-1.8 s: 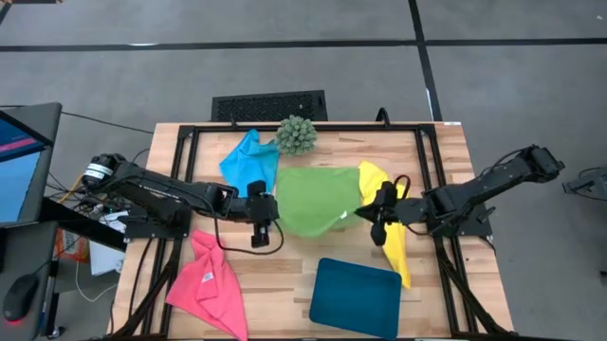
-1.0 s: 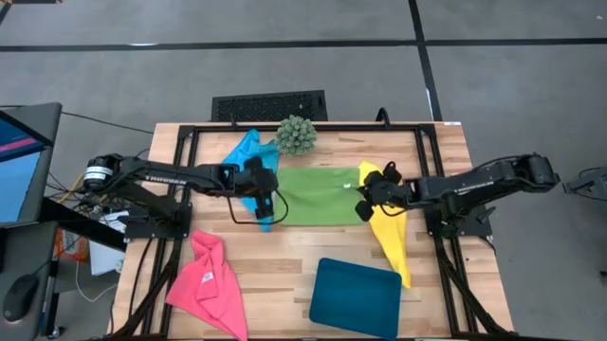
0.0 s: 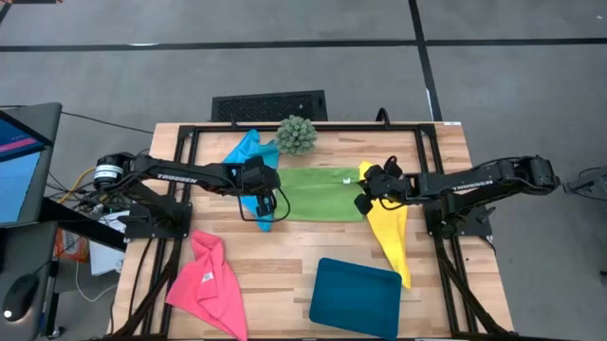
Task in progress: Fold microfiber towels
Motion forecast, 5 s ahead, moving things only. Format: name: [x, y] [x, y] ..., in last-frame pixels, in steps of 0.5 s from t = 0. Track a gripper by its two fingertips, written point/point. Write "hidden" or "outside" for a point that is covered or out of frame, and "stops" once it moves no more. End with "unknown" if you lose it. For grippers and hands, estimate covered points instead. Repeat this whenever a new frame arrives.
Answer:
robot's left gripper: [275, 186]/[275, 186] [274, 185]/[274, 185] [273, 182]/[273, 182] [272, 176]/[273, 182] [281, 191]/[281, 199] [279, 200]/[279, 205] stops
robot's right gripper: [358, 183]/[360, 181] [359, 182]/[360, 180] [357, 182]/[359, 180] [358, 179]/[362, 175] [350, 174]/[354, 168] [349, 176]/[352, 169] [349, 175]/[350, 173] [350, 171]/[352, 167] stops

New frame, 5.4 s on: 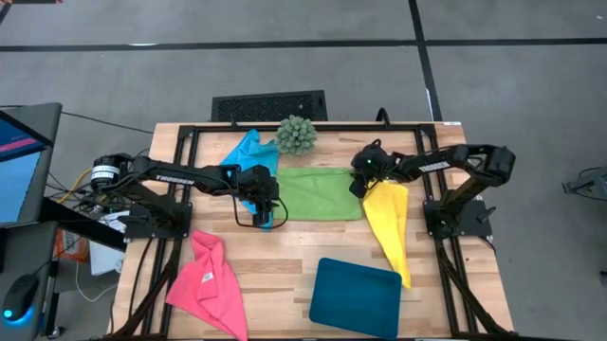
robot's left gripper: [279, 200]/[279, 205] [278, 199]/[278, 204] [280, 174]/[281, 178] [274, 174]/[277, 180] [275, 176]/[278, 181] [274, 178]/[278, 183] [278, 179]/[279, 181] [281, 182]/[281, 182] [288, 174]/[288, 174] [293, 175]/[293, 175] [300, 178]/[300, 178]

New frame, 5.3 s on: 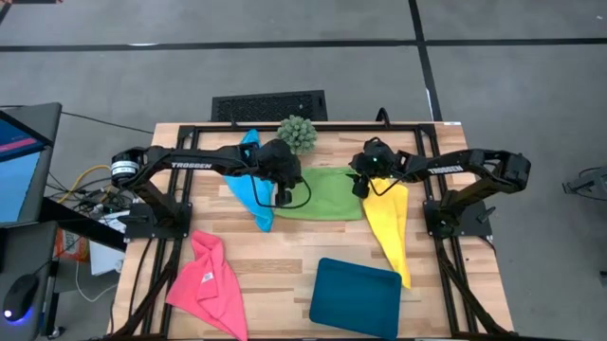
robot's left gripper: [302, 181]/[302, 181] [304, 185]/[304, 185] [304, 187]/[304, 187] [302, 185]/[302, 186] [301, 188]/[301, 188] [300, 188]/[300, 188] [299, 187]/[299, 187] [297, 176]/[297, 176] [288, 171]/[288, 171] [282, 169]/[283, 170] [279, 165]/[281, 174]
robot's right gripper: [346, 175]/[349, 164] [345, 175]/[347, 164] [337, 167]/[339, 155] [337, 172]/[339, 161] [341, 177]/[342, 166] [344, 176]/[345, 170] [345, 173]/[345, 172] [351, 168]/[351, 167] [352, 169]/[352, 168] [350, 169]/[351, 166] [348, 165]/[349, 162]

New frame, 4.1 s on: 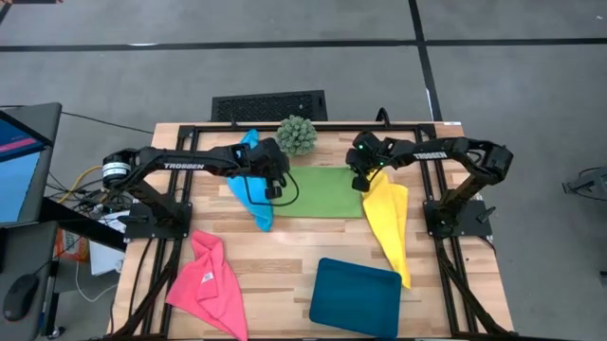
robot's left gripper: [287, 171]/[287, 171] [281, 167]/[281, 170] [279, 165]/[282, 174] [298, 188]/[298, 197] [300, 196]/[300, 206] [310, 201]/[310, 210] [314, 200]/[314, 209] [312, 202]/[312, 211] [310, 203]/[310, 212] stops
robot's right gripper: [351, 169]/[351, 168] [350, 169]/[351, 166] [349, 163]/[350, 159] [350, 188]/[351, 183] [351, 209]/[351, 203] [354, 215]/[354, 207] [353, 215]/[353, 207] [356, 220]/[357, 211] [358, 213]/[358, 212] [346, 206]/[346, 205] [333, 205]/[333, 204]

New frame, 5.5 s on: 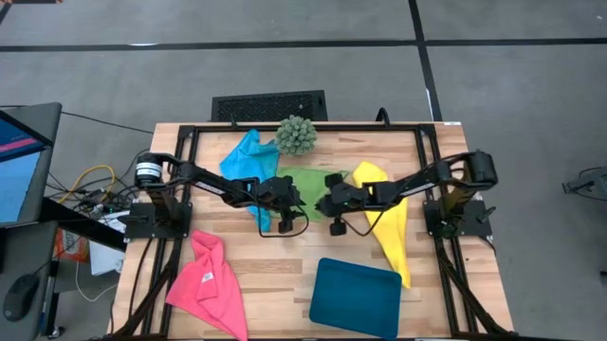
green microfiber towel: [307, 194] [304, 196] [302, 198] [300, 200] stops
robot's left gripper: [306, 205]/[306, 214] [300, 203]/[300, 212] [290, 207]/[290, 216] [290, 207]/[290, 216] [289, 207]/[289, 216] [288, 207]/[288, 216] [289, 207]/[289, 216] [288, 204]/[289, 213] [286, 193]/[286, 203] [294, 207]/[293, 217] [287, 215]/[287, 224]
robot's right gripper: [316, 208]/[316, 206] [312, 211]/[312, 209] [309, 214]/[309, 212] [307, 217]/[306, 215] [299, 219]/[298, 218] [297, 222]/[296, 220] [293, 225]/[292, 221] [288, 225]/[285, 217] [301, 205]/[300, 195] [310, 203]/[309, 194] [312, 205]/[311, 197]

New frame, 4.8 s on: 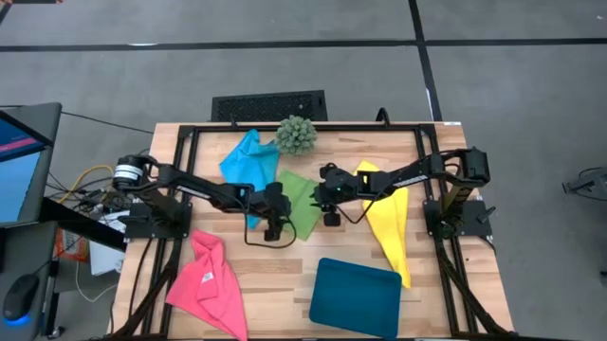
robot's left gripper: [291, 212]/[291, 221] [285, 218]/[285, 228] [273, 205]/[275, 214] [267, 204]/[270, 213] [259, 203]/[263, 212] [252, 208]/[257, 215] [240, 197]/[245, 205] [245, 191]/[249, 199] [257, 182]/[262, 190] [267, 197]/[272, 203] [271, 203]/[276, 209]
robot's right gripper: [311, 205]/[311, 197] [311, 206]/[310, 198] [300, 206]/[299, 198] [285, 226]/[284, 219] [284, 224]/[283, 217] [286, 223]/[285, 216] [292, 225]/[291, 218] [304, 229]/[304, 222] [304, 236]/[303, 228] [309, 230]/[308, 223] [311, 232]/[310, 224]

